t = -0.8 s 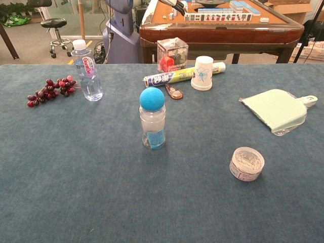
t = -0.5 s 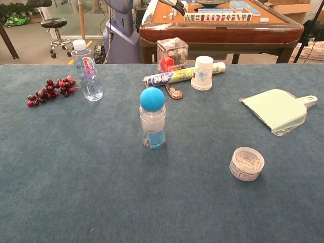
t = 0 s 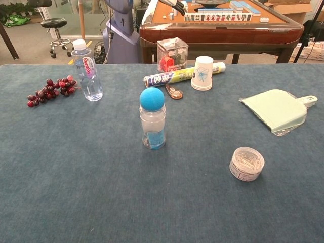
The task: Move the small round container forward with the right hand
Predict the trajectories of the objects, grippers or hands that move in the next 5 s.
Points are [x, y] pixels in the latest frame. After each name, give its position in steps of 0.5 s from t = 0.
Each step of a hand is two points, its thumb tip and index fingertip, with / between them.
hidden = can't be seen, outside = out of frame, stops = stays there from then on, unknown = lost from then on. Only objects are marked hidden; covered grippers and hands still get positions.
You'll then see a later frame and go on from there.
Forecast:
small round clear container of paper clips: [247, 164] [247, 164] [247, 164] [246, 164] [245, 159] [244, 151] [244, 149] [241, 145] [234, 135] [230, 128] [229, 127]
right robot hand: outside outside [267, 176]/[235, 111] [249, 178]/[219, 116] [240, 171]/[213, 111] [236, 162]/[209, 106] [241, 161]/[212, 106] [245, 157]/[217, 102] [232, 146]/[206, 95] [222, 138]/[196, 89] [232, 137]/[203, 84]

